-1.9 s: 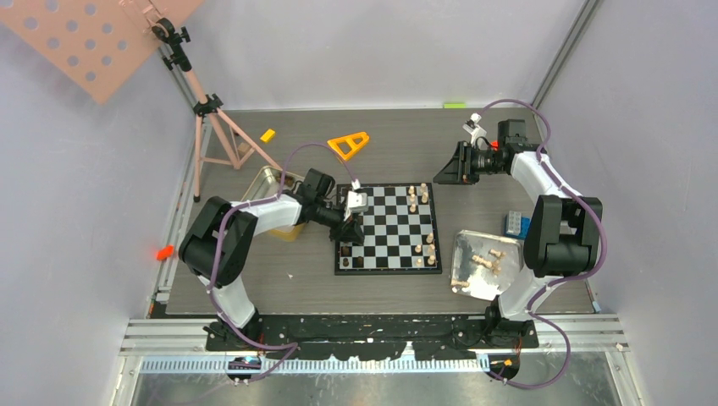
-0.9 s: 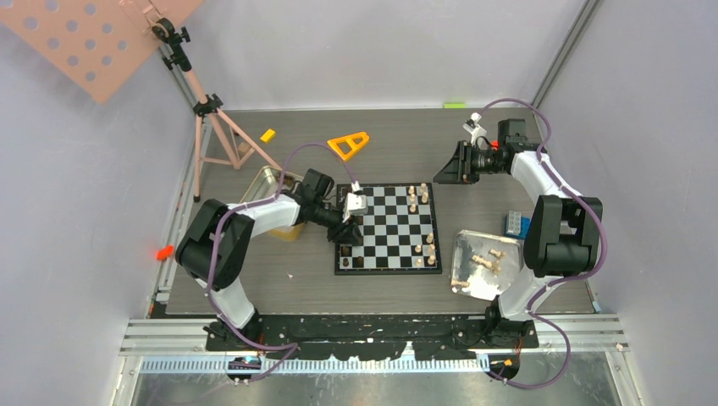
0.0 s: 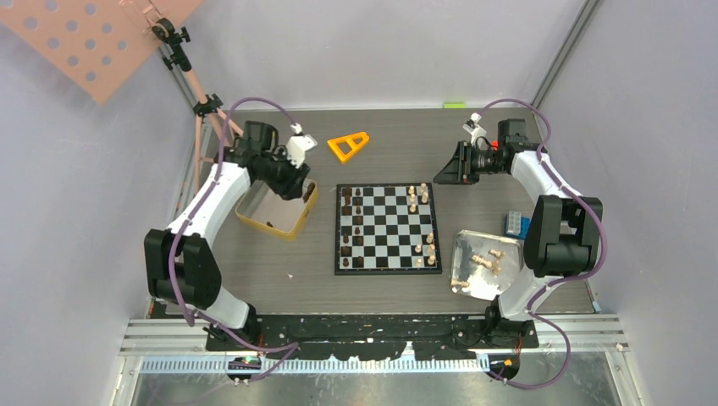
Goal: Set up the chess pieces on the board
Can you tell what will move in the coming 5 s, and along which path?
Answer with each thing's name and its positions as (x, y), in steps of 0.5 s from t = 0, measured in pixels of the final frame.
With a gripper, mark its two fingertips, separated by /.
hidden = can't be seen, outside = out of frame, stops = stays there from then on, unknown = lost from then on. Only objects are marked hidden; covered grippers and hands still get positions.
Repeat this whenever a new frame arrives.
robot's left gripper: (295, 186)/(303, 195) (273, 184)/(286, 194) (276, 182)/(283, 197) (279, 178)/(286, 193) (281, 181)/(286, 193) (279, 190)/(284, 201) (275, 175)/(281, 189) (281, 176)/(286, 192) (287, 185)/(289, 199) (289, 183)/(291, 198) (289, 187)/(290, 190)

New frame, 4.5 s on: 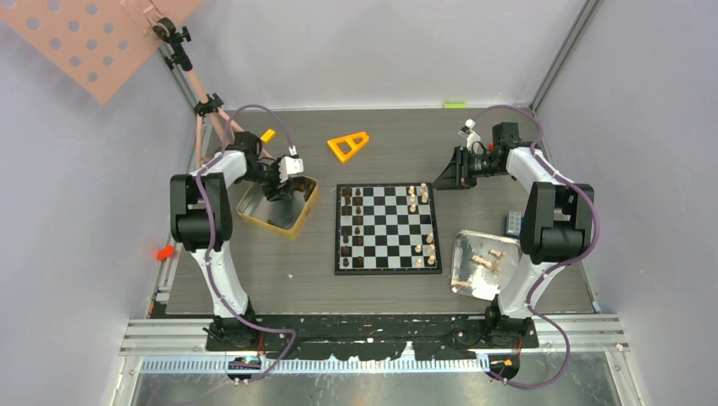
tall dark chess piece: (295, 186) (306, 183) (316, 179) (346, 177) (359, 184) (359, 184) (360, 183) (360, 179) (362, 172) stops
robot's left gripper: (290, 183)/(292, 198) (288, 187)/(289, 190) (296, 177)/(298, 180) (342, 177)/(343, 180) (355, 184)/(356, 188) (356, 183)/(357, 186) (353, 177)/(359, 192) (351, 161)/(359, 173) (357, 170)/(362, 175) (361, 167)/(364, 169) (361, 166)/(363, 169)
robot's right gripper: (433, 185)/(437, 187) (433, 185)/(437, 187) (405, 177)/(410, 177) (365, 178)/(371, 176) (358, 178)/(362, 178) (359, 183)/(362, 184) (361, 185)/(363, 185) (365, 177)/(366, 178) (365, 169)/(366, 169) stops

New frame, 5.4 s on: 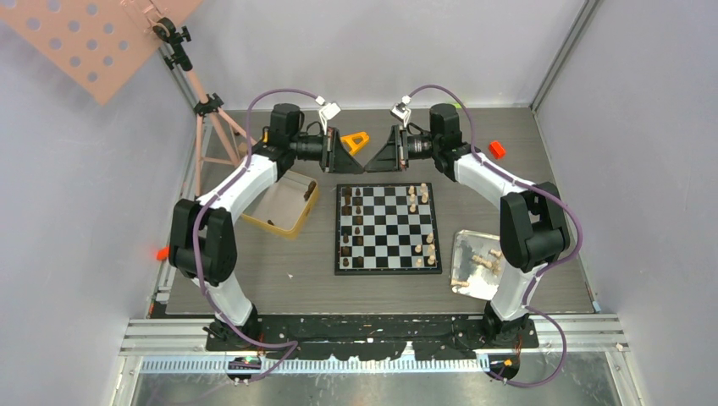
tall dark chess piece: (363, 170) (357, 176) (346, 190) hidden hidden hidden hidden hidden (348, 225) stops
robot's left gripper: (362, 169)/(363, 170) (357, 177)/(358, 178) (335, 188)/(337, 191) (331, 199)/(332, 203) (335, 202)/(335, 207) (340, 208)/(340, 212) (342, 212)/(341, 216) (344, 215)/(343, 219) (346, 221)/(345, 225) stops
robot's right gripper: (365, 169)/(366, 170) (370, 166)/(372, 170) (412, 148)/(416, 150) (426, 164)/(433, 163) (446, 161)/(453, 162) stops

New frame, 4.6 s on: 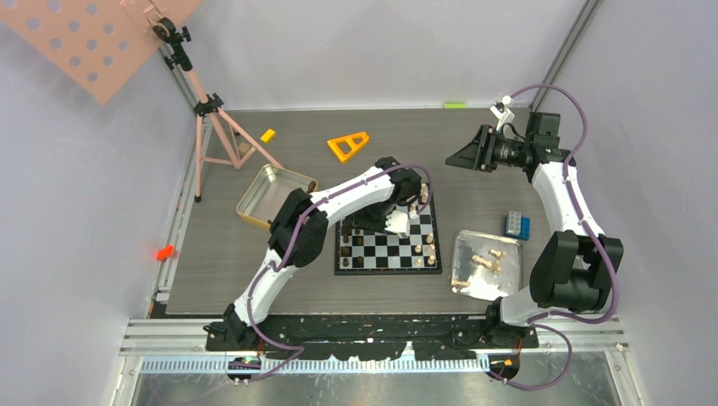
dark chess piece: (309, 192) (309, 192) (309, 192) (309, 192) (309, 192) (309, 192) (309, 192) (309, 192) (309, 192) (310, 201) (311, 209)
robot's left gripper: (346, 223)/(346, 227) (346, 224)/(346, 228) (346, 225)/(346, 229) (346, 225)/(346, 229) (346, 225)/(346, 229) (347, 223)/(346, 230) (350, 216)/(349, 228) (342, 205)/(342, 219) (278, 183)/(291, 196) (288, 218)/(296, 224) (258, 231)/(267, 240)

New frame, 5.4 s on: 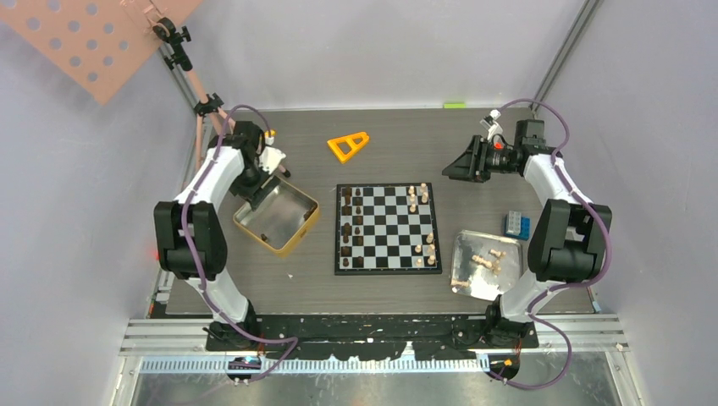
dark pawn: (264, 237) (264, 237) (260, 235) (257, 233) (256, 232) (256, 232) (256, 232) (256, 232) (258, 230) (278, 212) (321, 205)
dark chess piece: (310, 211) (310, 211) (307, 225) (304, 240) stops
robot's left gripper: (237, 195)/(255, 209) (251, 198)/(259, 205) (267, 189)/(267, 189) (282, 190)/(283, 191) (272, 179)/(280, 193) (264, 217)/(273, 227) (257, 222)/(265, 232) (255, 225)/(260, 233) (254, 230)/(256, 233) (279, 206)/(280, 208) (328, 196)/(329, 199)

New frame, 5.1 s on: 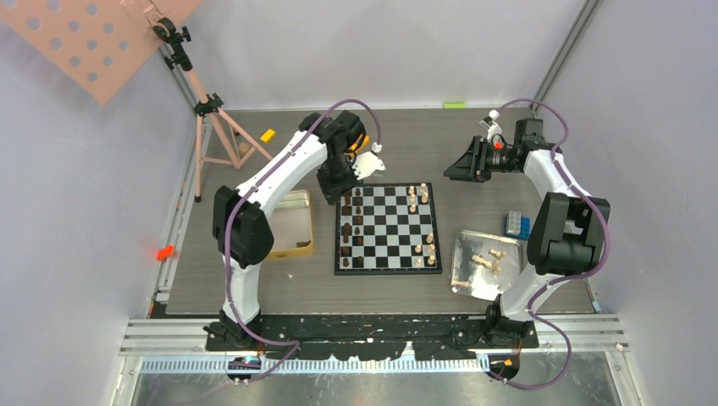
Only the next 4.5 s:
dark pawn: (333, 203) (355, 225) (362, 241) (360, 247) stops
robot's left gripper: (331, 199)/(332, 202) (354, 221)/(355, 224) (362, 241)/(363, 243) (361, 245)/(361, 248) (358, 248)/(359, 250) (359, 248)/(359, 252) (359, 248)/(359, 252) (358, 247)/(359, 253) (350, 216)/(353, 230) (303, 207)/(316, 218)

